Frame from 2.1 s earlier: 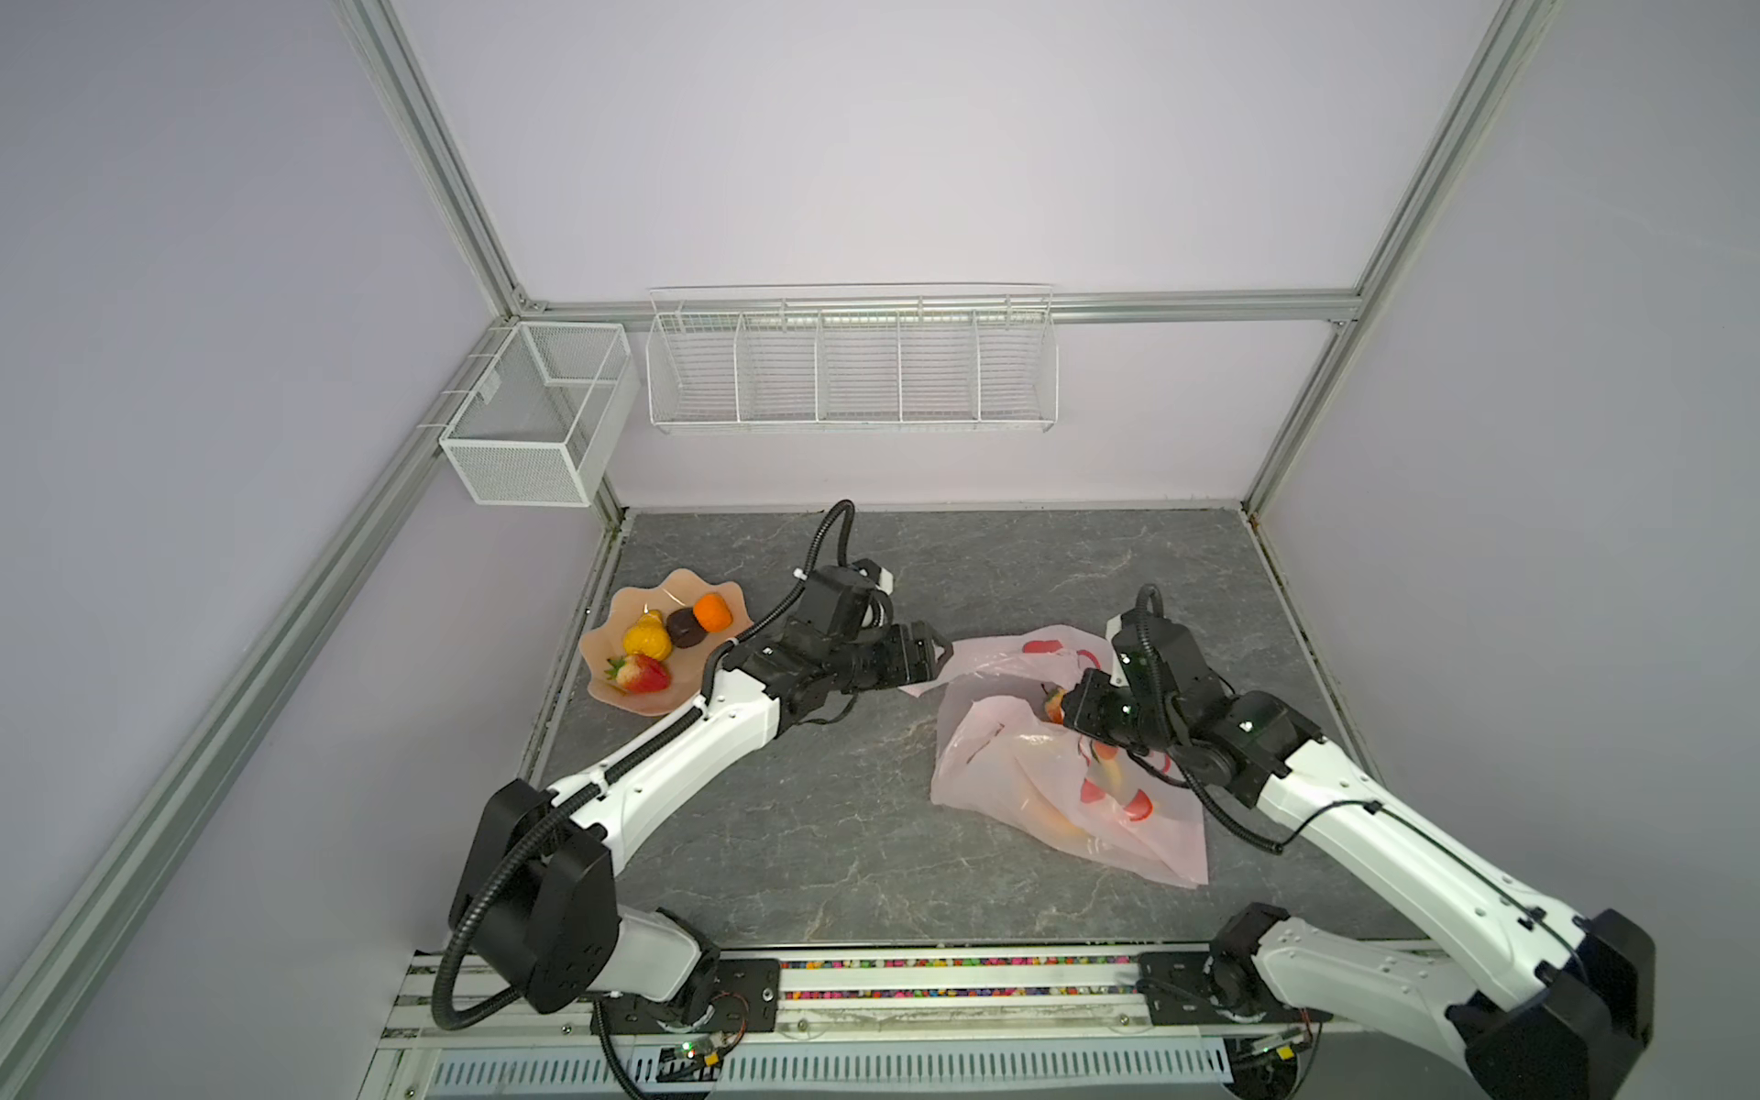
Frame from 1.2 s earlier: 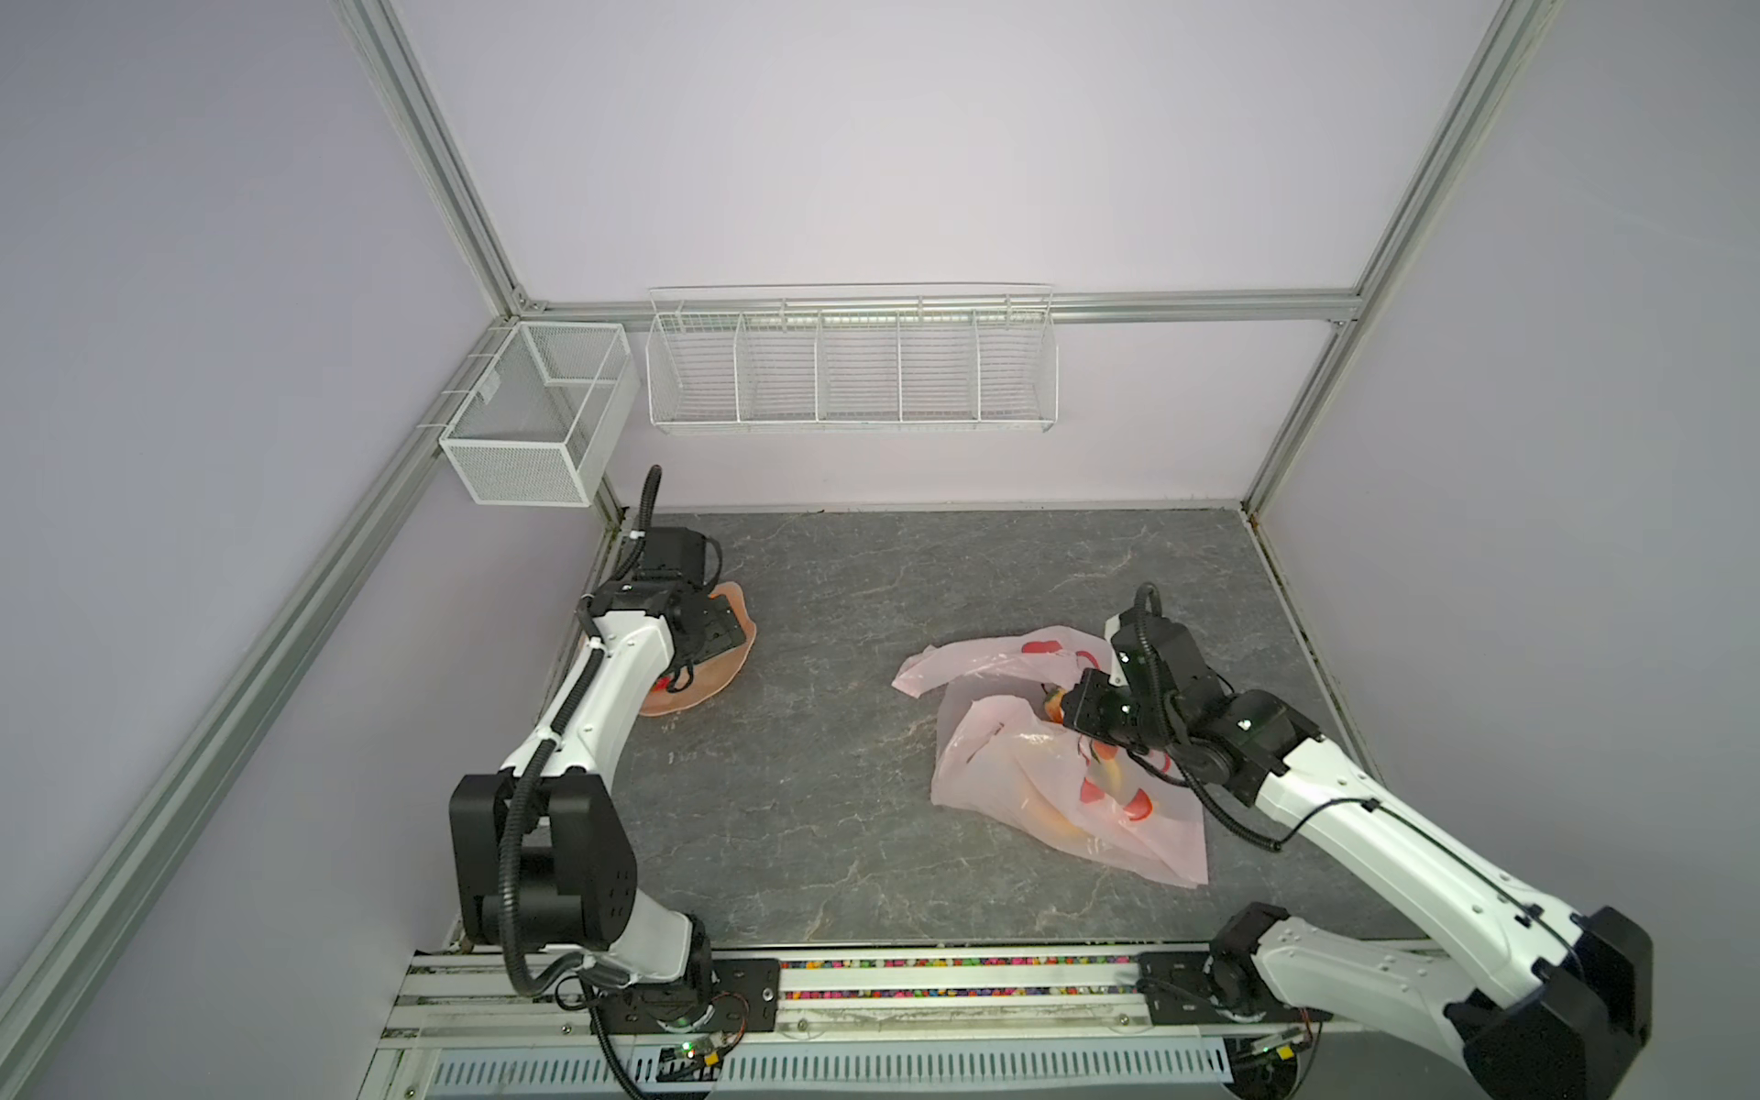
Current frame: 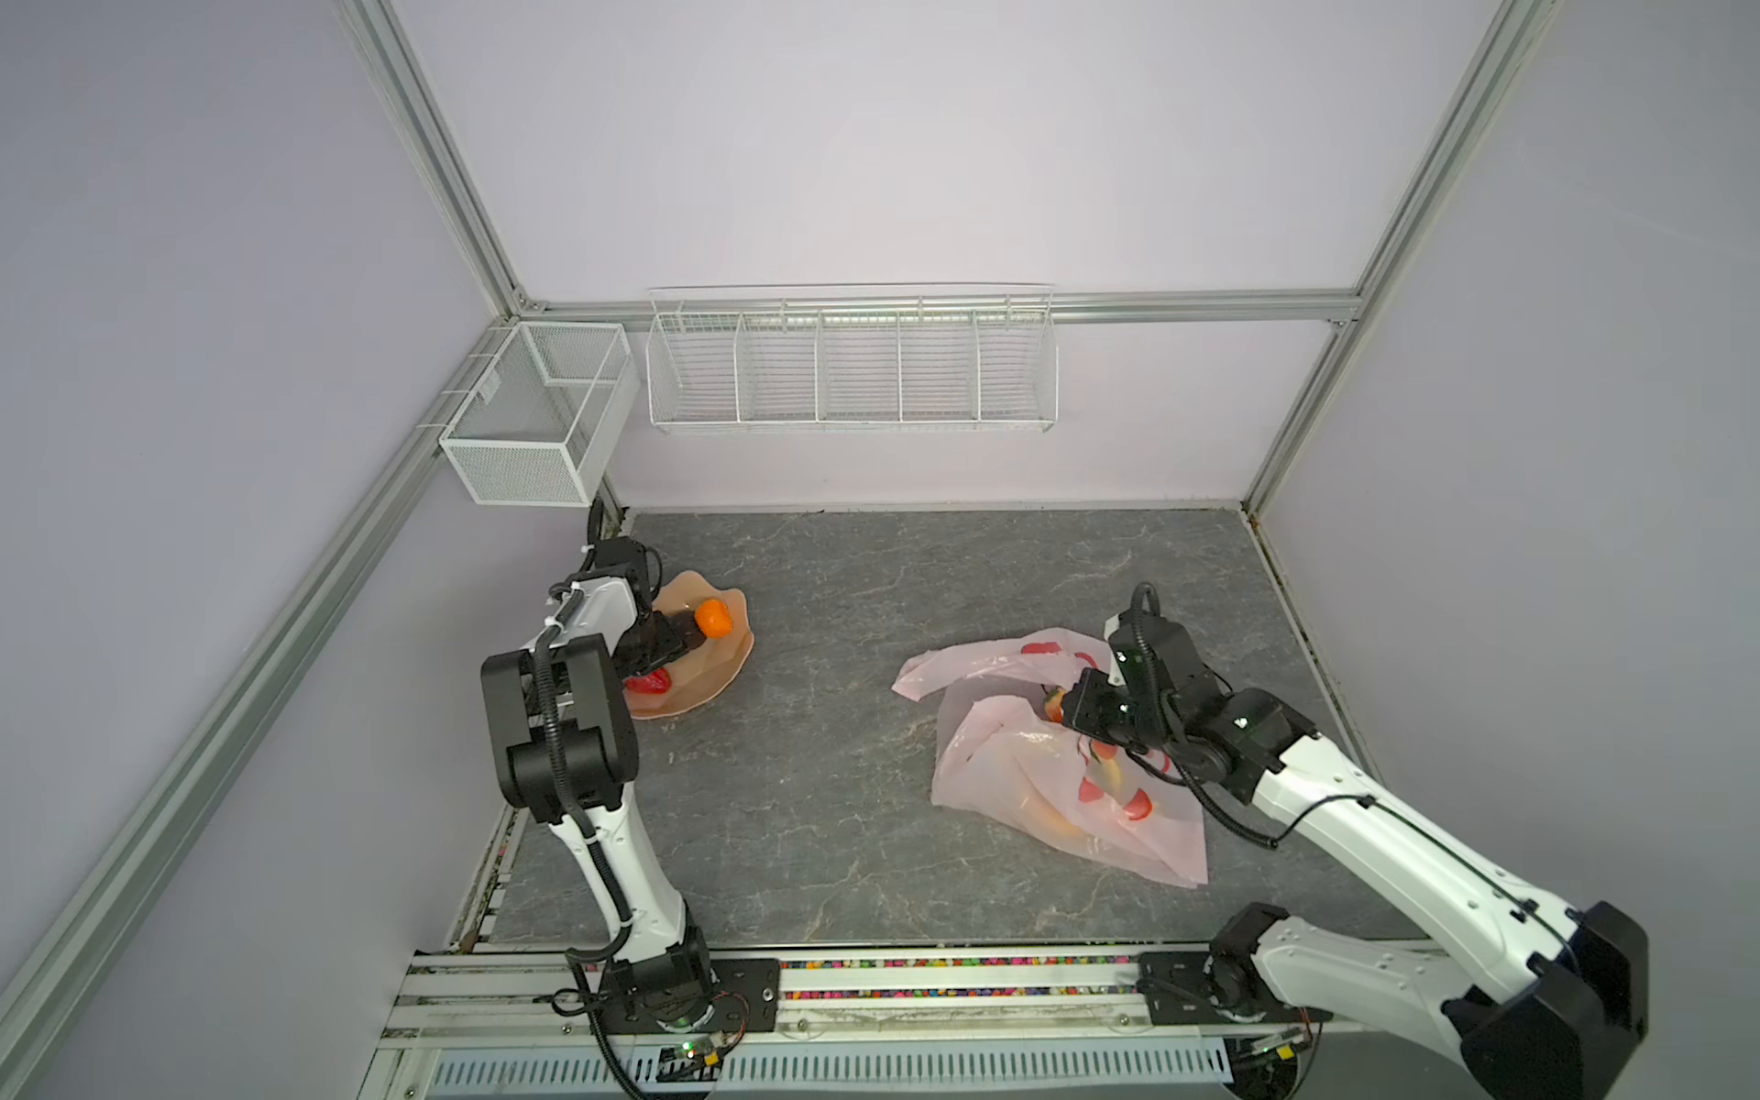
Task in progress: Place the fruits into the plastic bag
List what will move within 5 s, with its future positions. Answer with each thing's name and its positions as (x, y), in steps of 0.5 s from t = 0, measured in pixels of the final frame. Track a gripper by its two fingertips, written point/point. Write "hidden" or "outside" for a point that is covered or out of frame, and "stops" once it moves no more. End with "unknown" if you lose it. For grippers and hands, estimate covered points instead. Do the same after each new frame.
red strawberry: (646, 676) (653, 679) (718, 678) (798, 676) (877, 674) (911, 698) (945, 722) (965, 737) hidden hidden hidden
robot's left gripper: (624, 686)/(669, 661) (634, 685)/(667, 667) (637, 668)/(667, 652) (702, 644)/(734, 634) (869, 649)/(896, 661) (938, 678)/(958, 700) (951, 704)/(967, 729) (994, 722)/(1010, 745) (1045, 738)/(1065, 754) (1041, 757)/(1078, 775) (976, 702)/(1024, 715)

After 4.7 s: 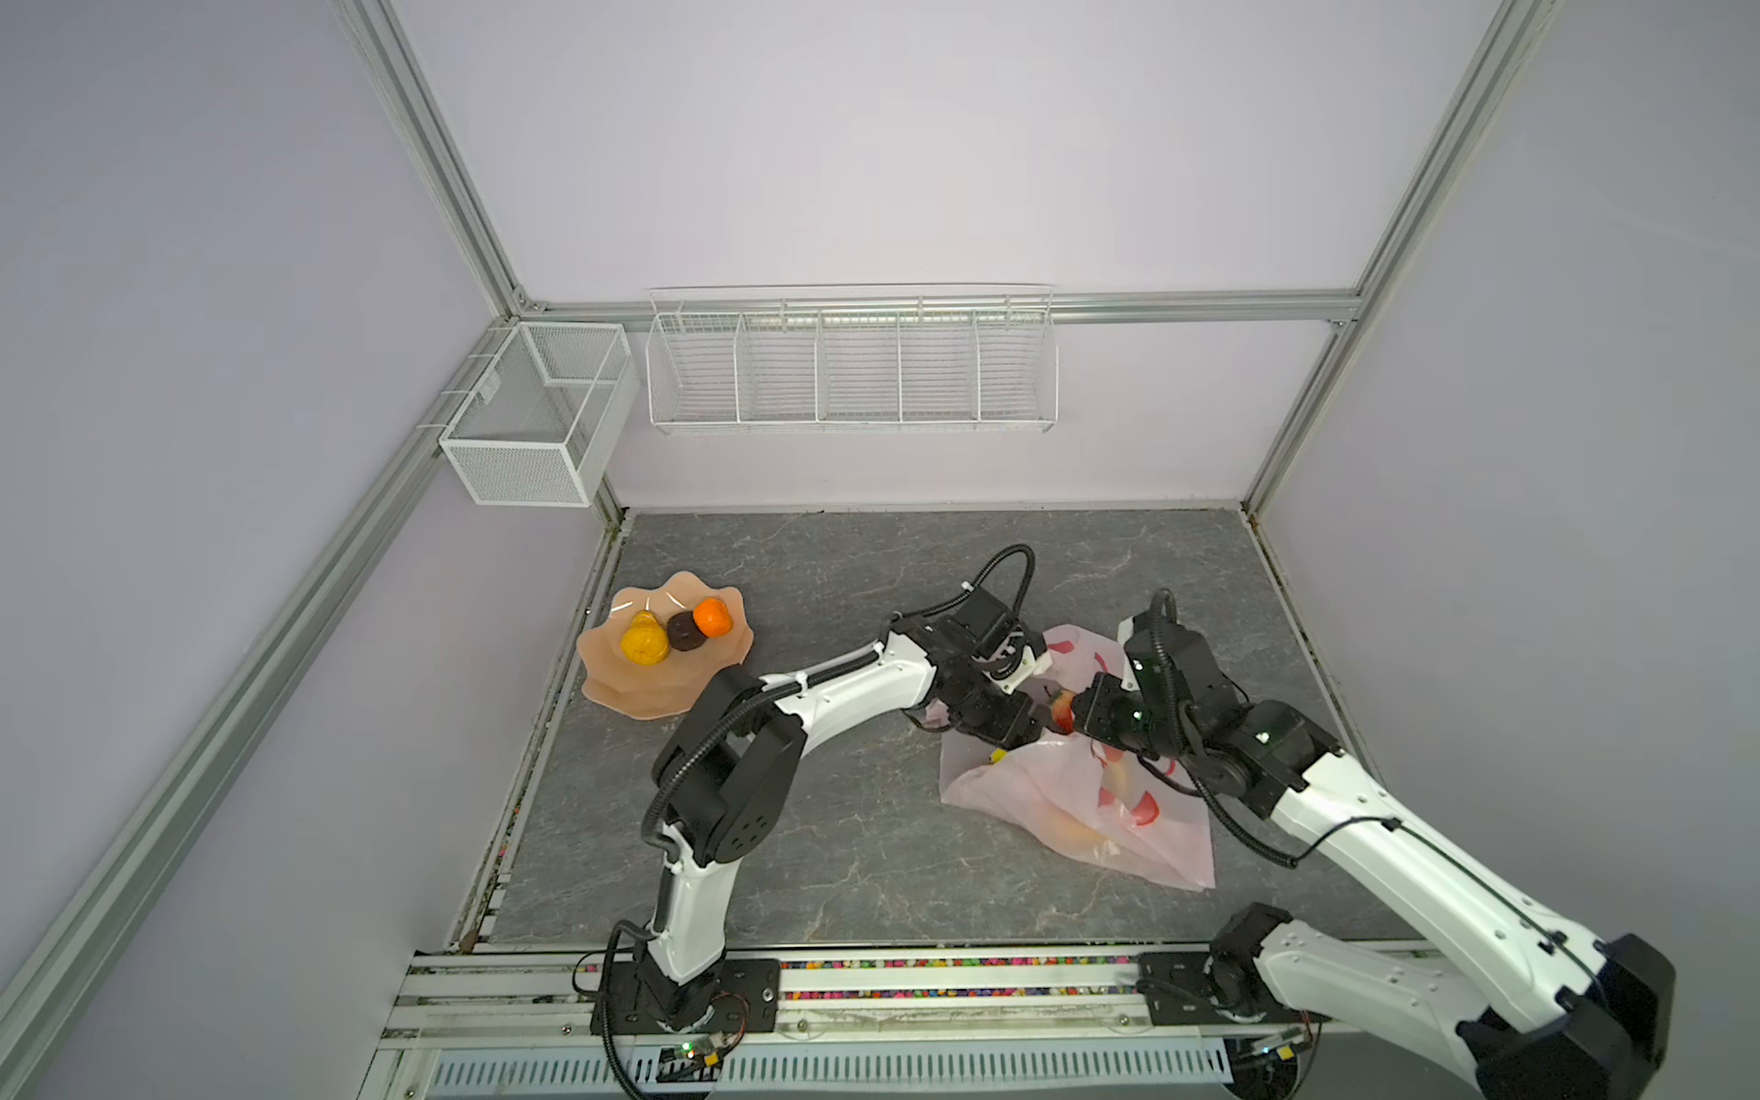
orange fruit: (712, 616) (712, 616) (712, 616) hidden hidden (715, 619) (716, 619) (717, 621) (747, 623) (820, 626) (902, 670)
robot's left gripper: (1011, 738)/(1055, 755) (962, 687)/(1010, 698) (926, 663)/(974, 668) (738, 633)/(801, 618) (678, 643)/(730, 624) (689, 626)/(731, 607) (693, 626)/(728, 609) (703, 624)/(722, 614) (716, 613)/(736, 605) (785, 614)/(805, 615) (886, 664)/(903, 676)

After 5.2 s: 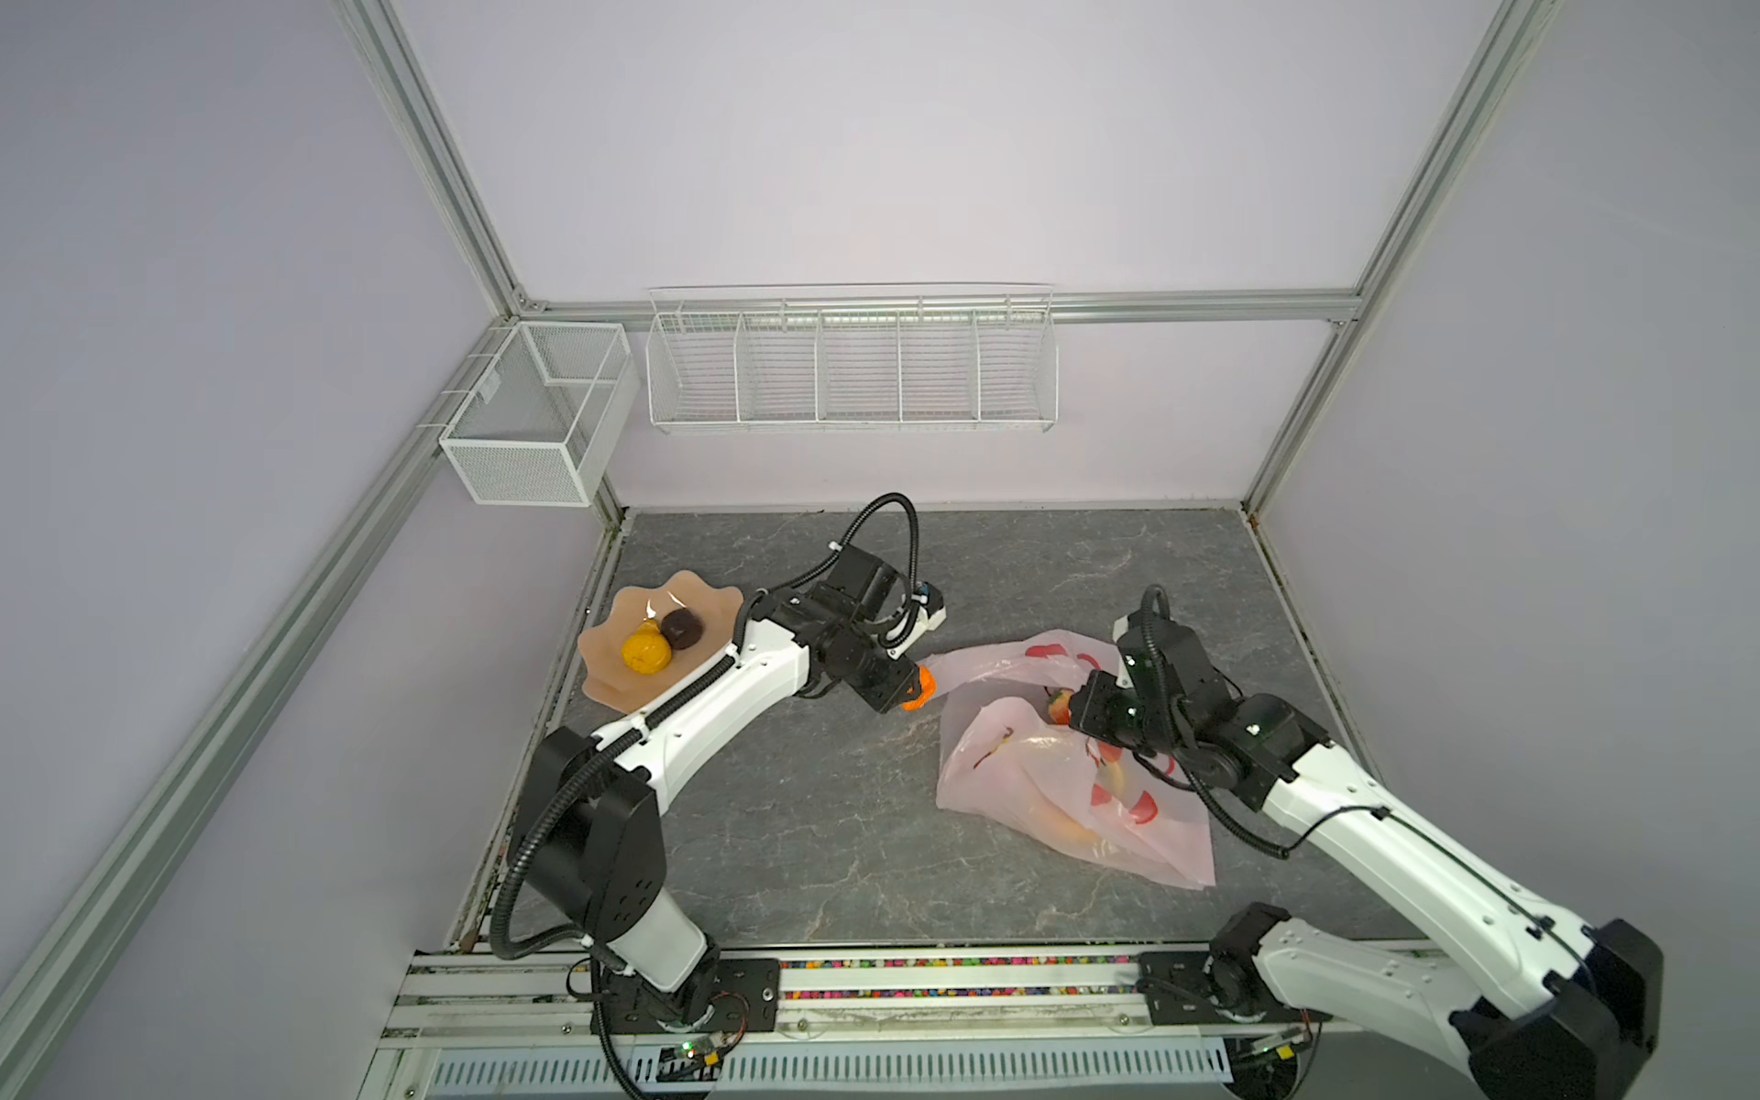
orange fruit: (916, 687) (935, 718) (961, 720) (990, 724) hidden hidden hidden hidden hidden hidden hidden
robot's left gripper: (900, 679)/(915, 693) (921, 705)/(934, 721) (950, 710)/(962, 726) (981, 715)/(992, 730) (1031, 744)/(1047, 757) (1025, 738)/(1060, 757) (1014, 727)/(1054, 742) (990, 713)/(1033, 725) (921, 665)/(968, 671) (749, 643)/(803, 631) (664, 665)/(716, 646)

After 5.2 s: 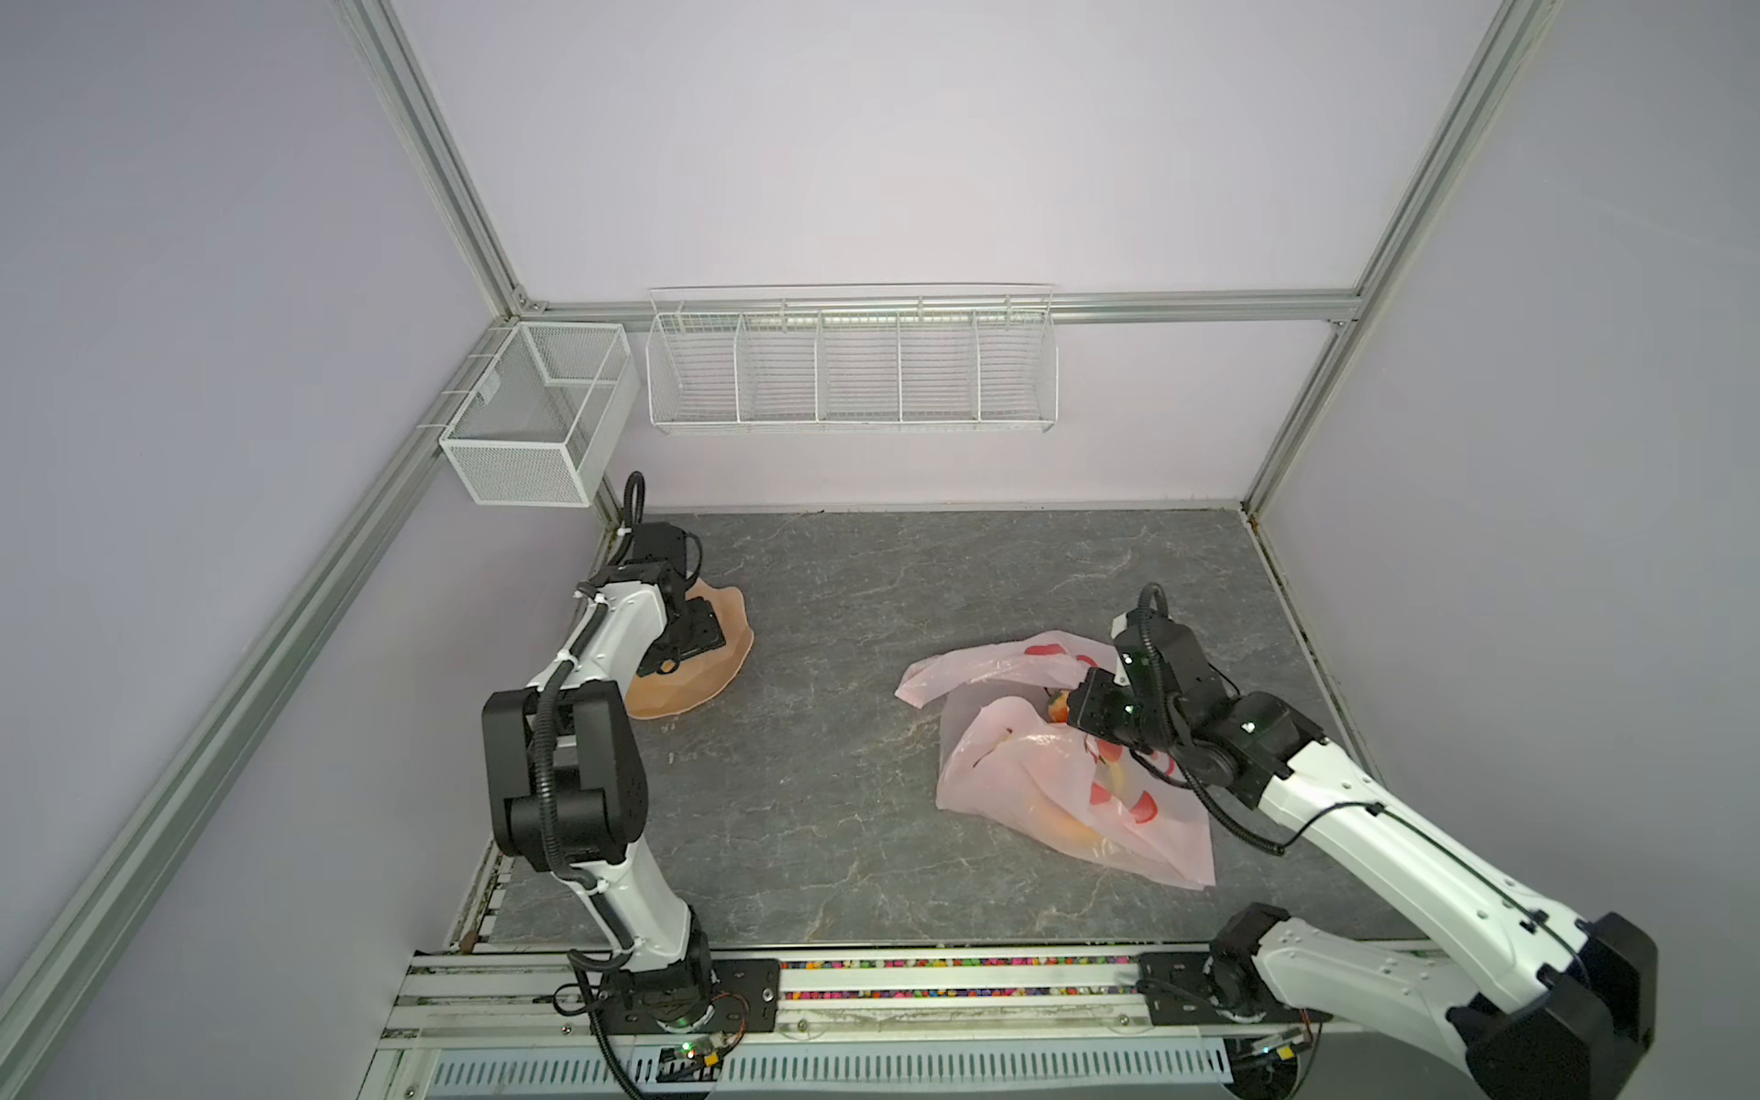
dark round fruit: hidden (682, 630) (682, 630) (681, 630) (698, 623) (732, 615) (775, 629) (841, 655) (916, 685) (989, 705) hidden
robot's left gripper: (659, 662)/(708, 643) (658, 635)/(701, 617) (665, 635)/(704, 617) (668, 645)/(702, 629) (672, 642)/(701, 630) (717, 630)/(746, 623) (760, 622)/(788, 623) (791, 648)/(818, 652) (899, 686)/(922, 701) (978, 695)/(998, 711) (1048, 740)/(1070, 758)

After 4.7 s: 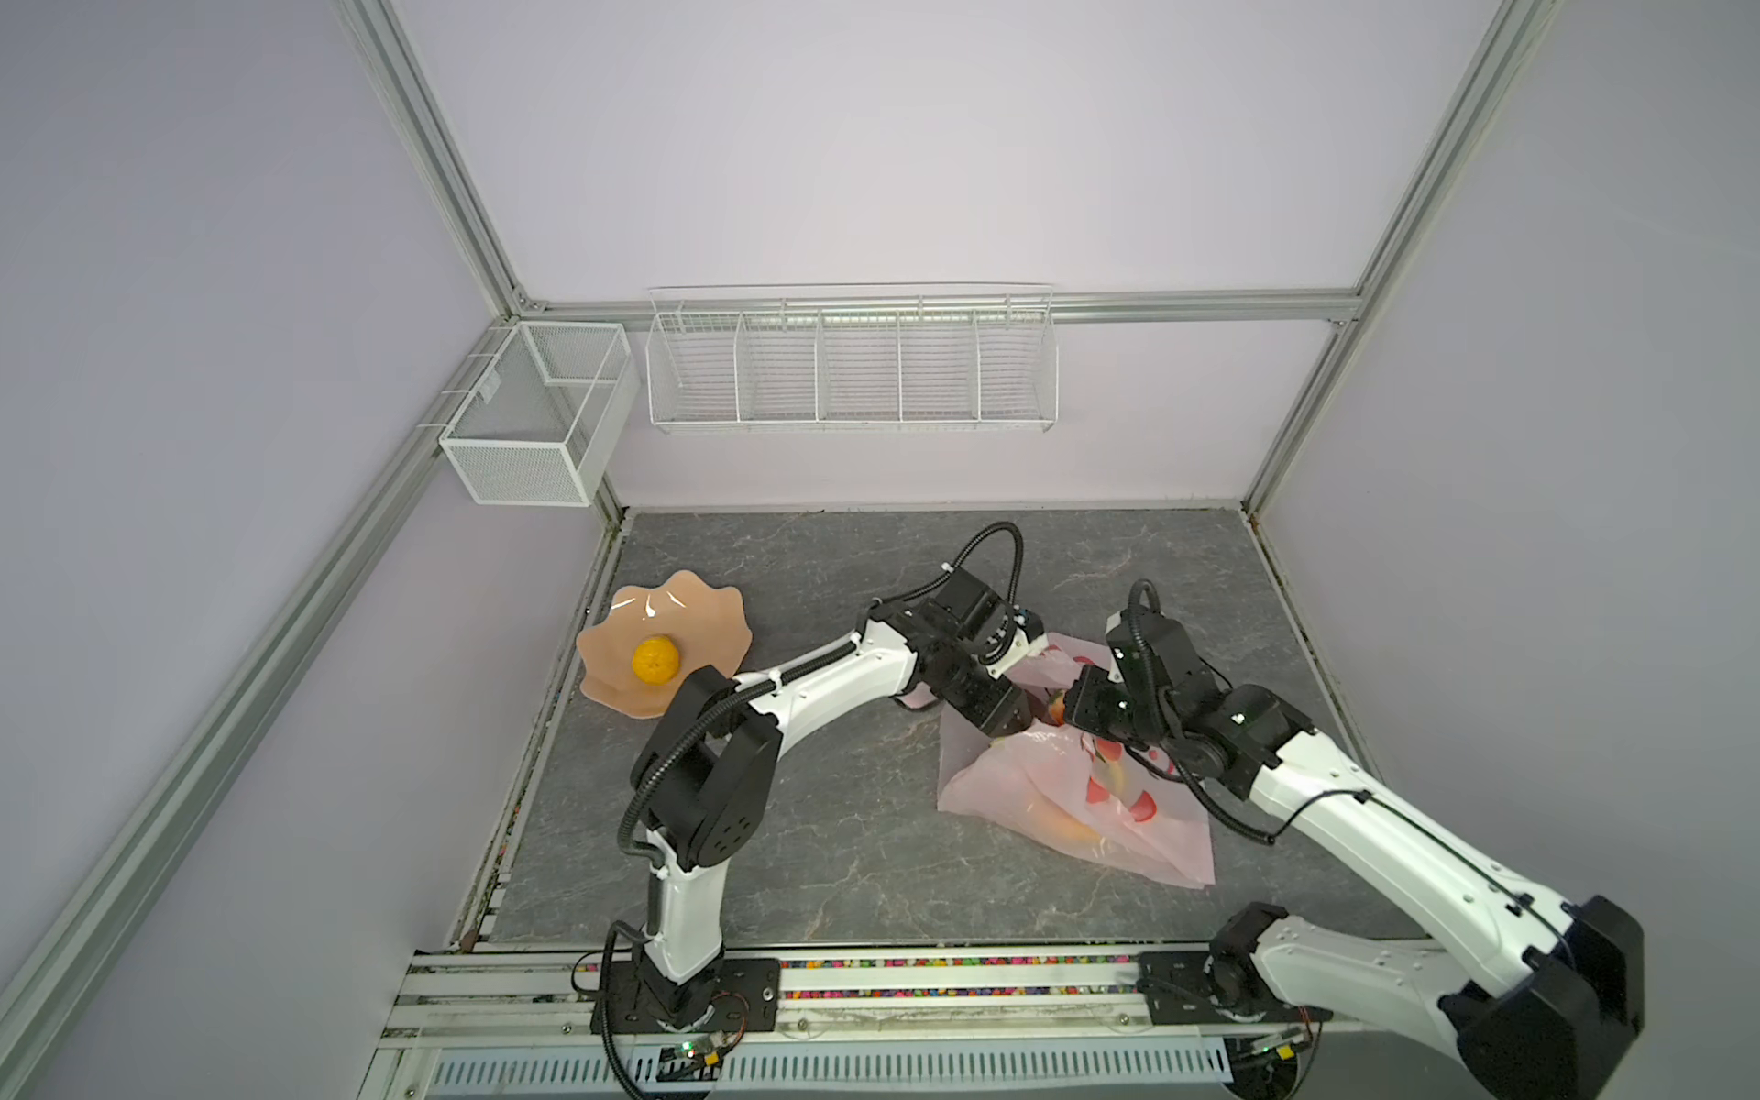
yellow fruit: (655, 660) (655, 660) (655, 660) (655, 660) (655, 660) hidden (655, 660) (655, 660) (657, 662) (660, 663) (729, 611)
robot's left gripper: (1010, 714)/(1029, 730) (1051, 739)/(1086, 764) (1029, 727)/(1077, 753) (992, 684)/(1043, 702) (857, 641)/(918, 641) (672, 653)/(741, 634) (622, 674)/(687, 654) (620, 665)/(679, 647) (635, 664)/(681, 649) (643, 665)/(679, 653) (707, 622)/(743, 618)

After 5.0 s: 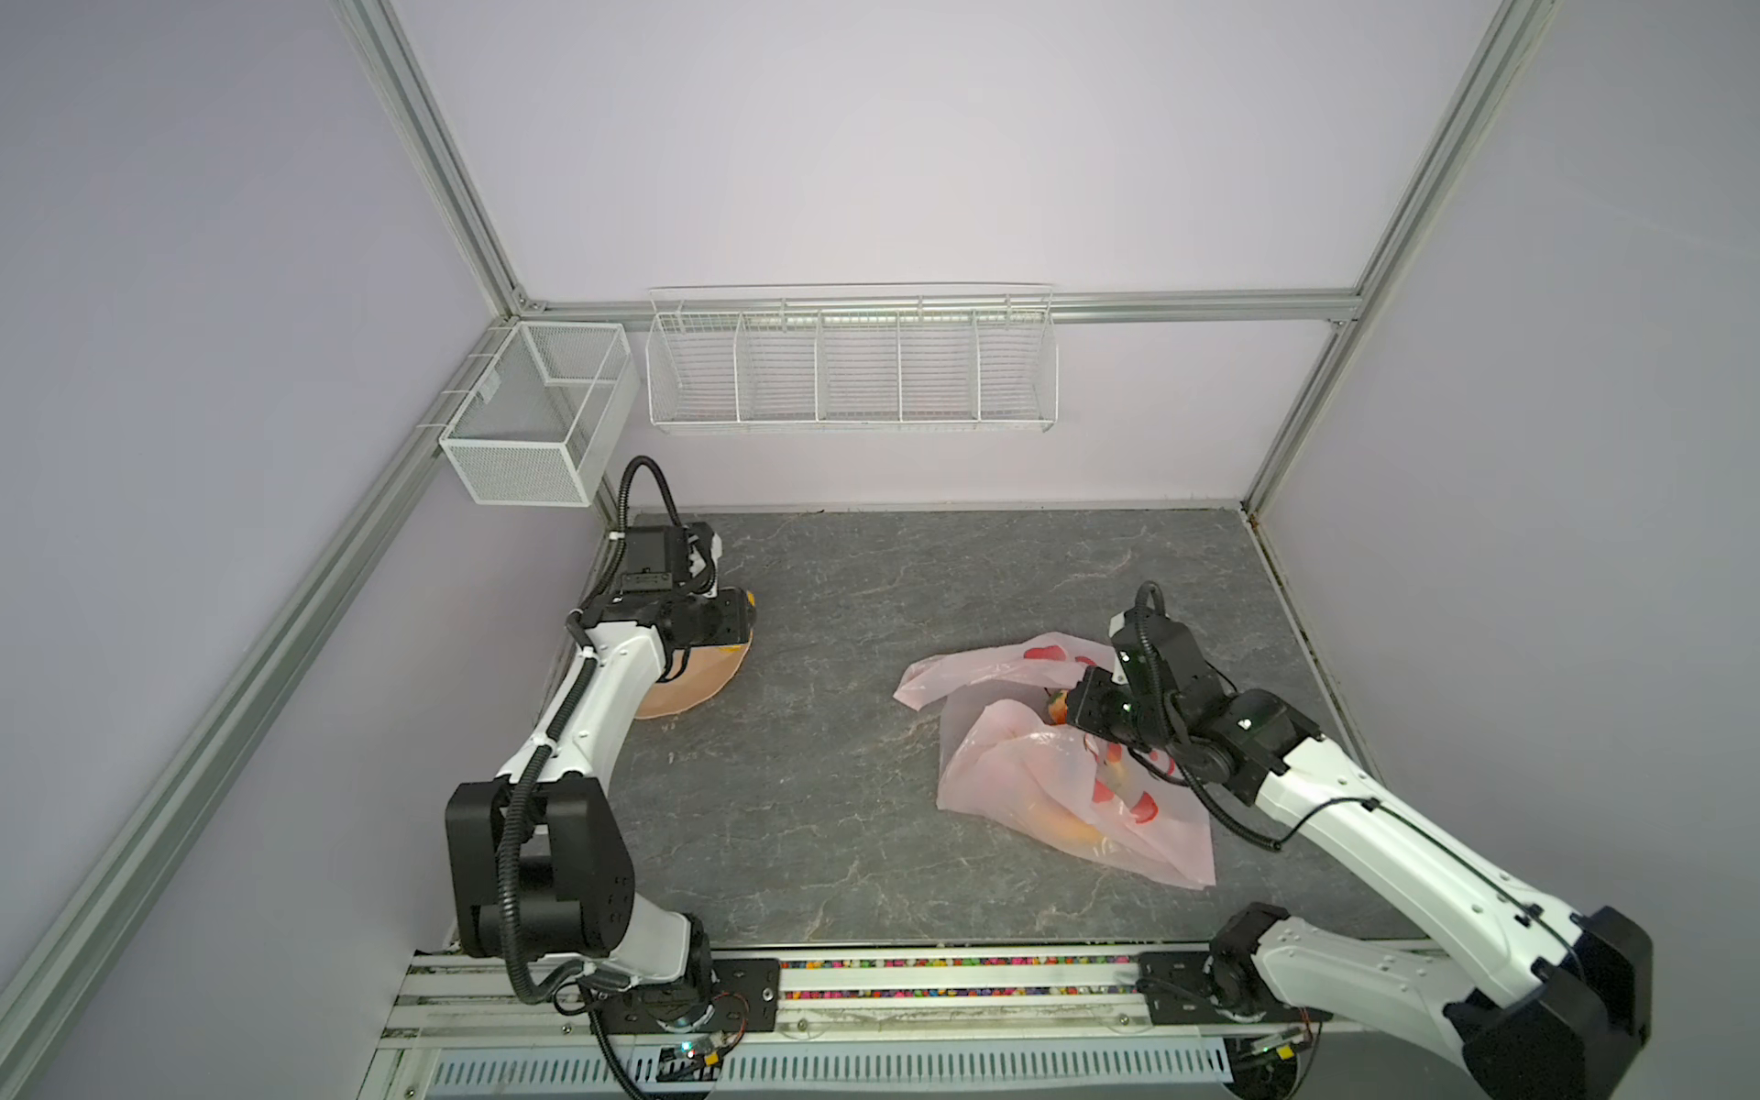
yellow fruit: (734, 608) (885, 646) (966, 678) (1010, 697) (1045, 712) (1023, 704) stops
robot's left gripper: (715, 619)/(751, 616) (862, 636)/(890, 656) (949, 666)/(970, 691) (1024, 691)/(1043, 716) (1052, 702)/(1089, 745) (1014, 677)/(1057, 715) (976, 683)/(1016, 717) (974, 712)/(1009, 748) (1002, 742)/(1003, 743) (989, 722)/(990, 723) (983, 724)/(985, 725)
robot's right gripper: (1067, 699)/(1068, 699) (1067, 699)/(1068, 699) (1070, 698)/(1071, 698) (1072, 698)/(1072, 698) (1075, 699)/(1075, 699) (1074, 700)/(1075, 700) (1074, 700)/(1074, 701) (1073, 703)/(1074, 703) (1072, 704)/(1077, 706) (1063, 634)/(1123, 654) (991, 588)/(1041, 592)

